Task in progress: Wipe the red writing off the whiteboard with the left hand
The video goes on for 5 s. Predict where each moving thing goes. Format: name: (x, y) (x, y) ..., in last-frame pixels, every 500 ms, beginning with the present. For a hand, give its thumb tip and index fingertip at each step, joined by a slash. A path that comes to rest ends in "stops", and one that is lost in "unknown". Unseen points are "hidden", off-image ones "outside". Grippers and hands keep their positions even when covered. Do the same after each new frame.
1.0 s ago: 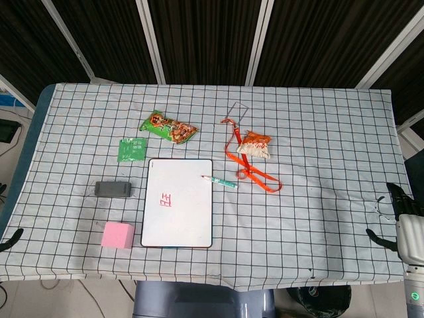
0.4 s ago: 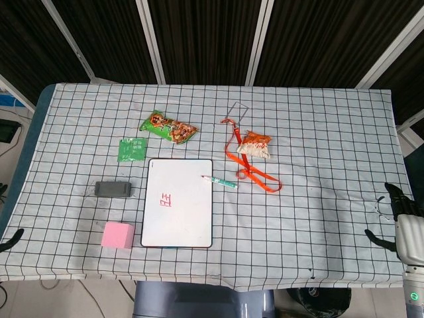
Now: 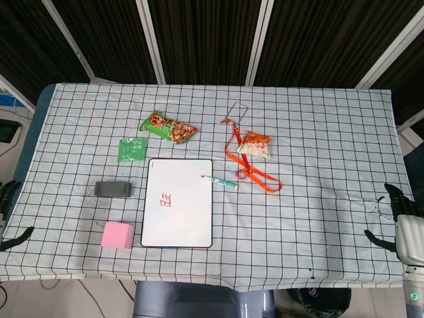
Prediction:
dark gray eraser: (113, 189) (113, 189) (113, 189) (113, 189) (113, 189) (113, 189) (112, 189) (114, 186) (137, 177) (158, 185) (163, 188)
left robot hand: (32, 228)/(19, 183) (67, 211)/(68, 167) (94, 201)/(101, 161) (102, 201)/(112, 167) (107, 200)/(117, 174) (111, 198)/(120, 178) (110, 198)/(119, 178) (112, 195)/(121, 175) (133, 188)/(144, 167) (154, 194)/(168, 173) (159, 197)/(174, 177)

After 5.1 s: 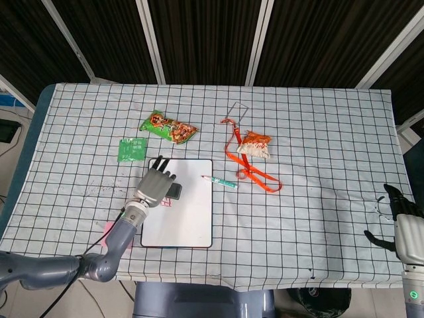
dark gray eraser: (164, 189) (166, 191) (166, 200) (162, 207) (166, 201) (165, 191) (163, 183) (139, 179) (111, 182) (106, 187) (108, 189)
left robot hand: (160, 197)/(174, 177) (162, 200)/(177, 180) (161, 208)/(177, 189) (157, 215)/(174, 198) (161, 209)/(178, 191) (161, 200)/(177, 180) (159, 192)/(174, 171) (136, 189)/(148, 167) (108, 192)/(118, 170) (104, 198)/(113, 175) (106, 202)/(119, 171)

